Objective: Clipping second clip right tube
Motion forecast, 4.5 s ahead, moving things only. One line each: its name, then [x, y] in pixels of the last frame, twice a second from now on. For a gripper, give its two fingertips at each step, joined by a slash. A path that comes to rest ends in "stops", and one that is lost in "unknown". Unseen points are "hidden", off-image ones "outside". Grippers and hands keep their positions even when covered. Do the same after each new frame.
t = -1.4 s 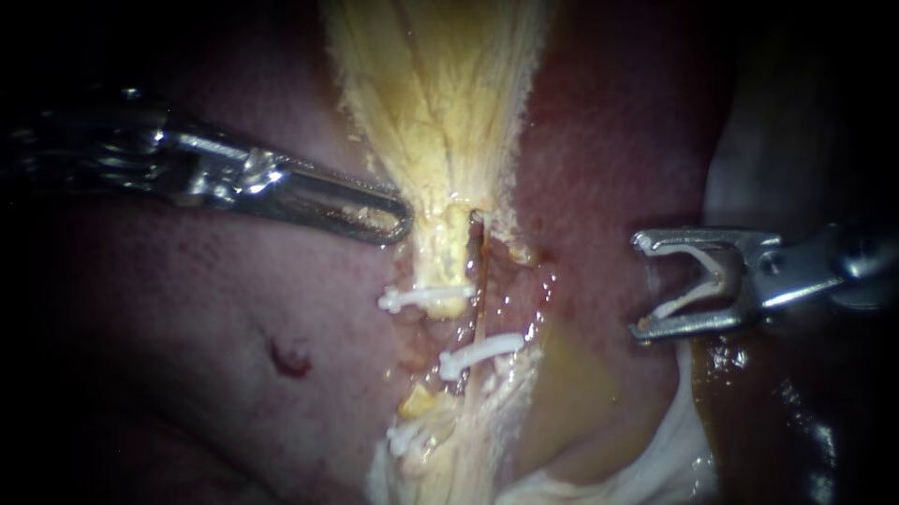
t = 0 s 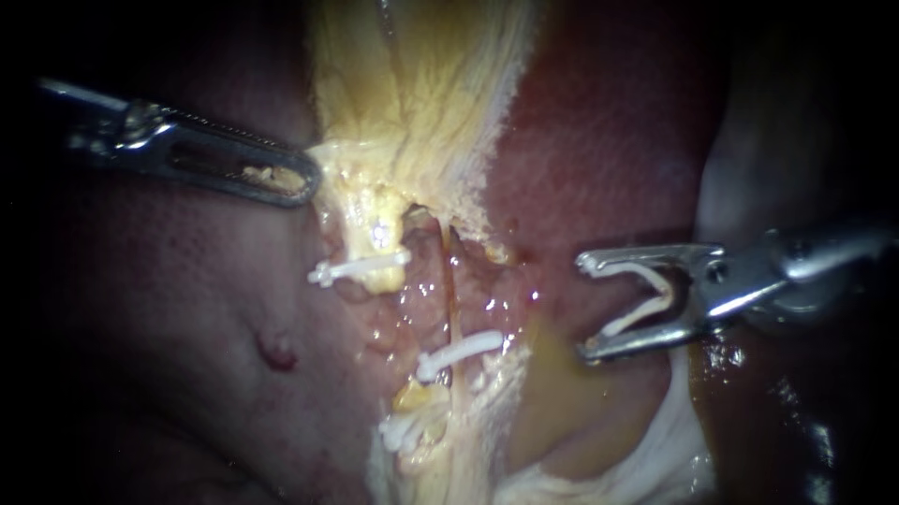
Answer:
white surgical clip: [629, 299] [564, 303] [504, 307] [469, 324] [462, 346] [463, 359] [463, 372] [467, 372] [468, 366] [469, 358]
right gripper: [579, 261]/[580, 353] [518, 269]/[516, 353] [462, 276]/[458, 352] [426, 295]/[423, 371] [416, 319]/[419, 392] [411, 334]/[420, 411] [406, 349]/[421, 430] [409, 356]/[425, 423] [410, 364]/[419, 400] [410, 364]/[415, 383]

